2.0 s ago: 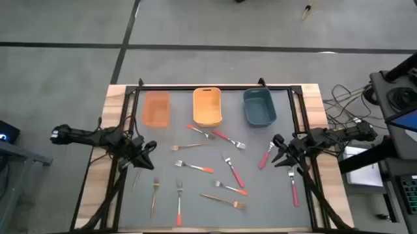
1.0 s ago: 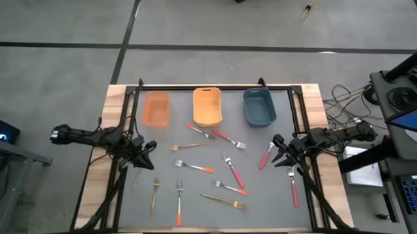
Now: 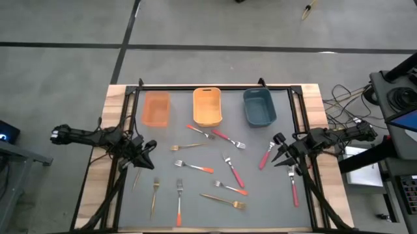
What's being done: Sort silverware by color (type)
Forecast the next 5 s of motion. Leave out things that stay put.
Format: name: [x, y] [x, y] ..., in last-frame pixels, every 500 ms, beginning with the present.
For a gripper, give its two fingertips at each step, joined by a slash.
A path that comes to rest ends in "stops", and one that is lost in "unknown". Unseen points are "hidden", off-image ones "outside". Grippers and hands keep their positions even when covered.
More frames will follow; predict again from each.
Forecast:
robot's left gripper: [154, 168]/[154, 168] [146, 104]/[146, 104] [144, 102]/[144, 102] [151, 109]/[151, 109] [152, 116]/[152, 116] [168, 120]/[168, 120] [175, 125]/[175, 125] stops
robot's right gripper: [271, 167]/[269, 165] [261, 146]/[260, 144] [255, 145]/[256, 143] [248, 146]/[249, 144] [239, 154]/[240, 152] [238, 156]/[240, 154] [229, 161]/[231, 159] [228, 172]/[229, 169] [236, 171]/[238, 169] stops

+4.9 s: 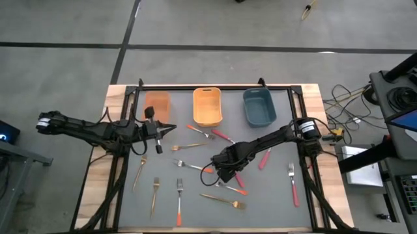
pink-handled fork: [233, 172] [234, 170] [233, 168] [241, 147] [248, 126] [256, 105] [258, 101] [259, 103] stops
robot's right gripper: [233, 172]/[238, 168] [233, 169]/[234, 168] [233, 167]/[233, 167] [231, 149]/[231, 148] [244, 121]/[245, 120] [257, 107]/[257, 106] [259, 104]/[260, 104] [261, 108]/[262, 108] [264, 109]/[265, 108] [263, 107]/[264, 107] [261, 107]/[262, 106]

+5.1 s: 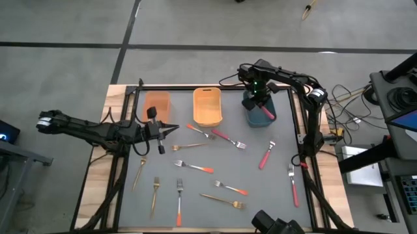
robot's left gripper: [179, 126]/[179, 126] [179, 126]/[179, 126] [179, 126]/[179, 126] [179, 126]/[179, 126] [179, 126]/[179, 126] [179, 126]/[179, 126] [179, 127]/[179, 127] [178, 122]/[178, 122] [179, 125]/[179, 125] [185, 135]/[185, 135] [191, 147]/[191, 147]
robot's right gripper: [261, 107]/[262, 107] [260, 109]/[261, 109] [259, 110]/[260, 110] [259, 112]/[260, 111] [259, 111]/[260, 111] [257, 112]/[260, 110] [254, 107]/[257, 104] [236, 97]/[238, 94] [236, 120]/[237, 116] [232, 129]/[233, 125] [230, 129]/[230, 125]

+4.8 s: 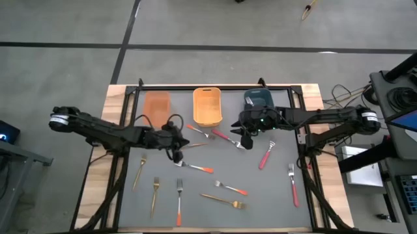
robot's left gripper: [189, 143]/[189, 143] [192, 147]/[192, 147] [194, 145]/[194, 147] [194, 144]/[195, 149] [194, 149]/[194, 149] [189, 148]/[189, 148] [190, 148]/[190, 148] [190, 145]/[190, 147] [179, 148]/[179, 150] [177, 143]/[177, 143] [195, 140]/[195, 140]

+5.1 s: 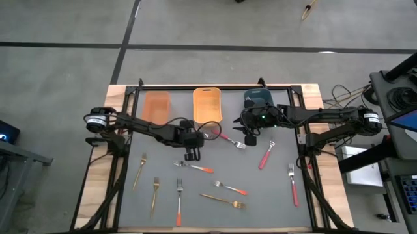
robot's left gripper: [196, 140]/[196, 140] [197, 142]/[197, 142] [196, 142]/[196, 142] [195, 146]/[195, 146] [186, 151]/[186, 151] [184, 151]/[184, 151] [176, 149]/[179, 149] [173, 146]/[179, 147] stops

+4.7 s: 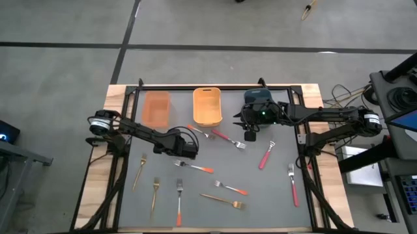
gold fork: hidden hidden hidden hidden hidden hidden hidden [183, 148] hidden hidden [162, 119]
robot's left gripper: [174, 146]/[180, 146] [177, 145]/[180, 145] [179, 143]/[182, 144] [177, 144]/[181, 145] [177, 146]/[185, 146] [178, 146]/[184, 146] [180, 146]/[183, 146] [181, 146]/[182, 146] [182, 144]/[183, 144] [171, 135]/[171, 135] [161, 118]/[161, 118]

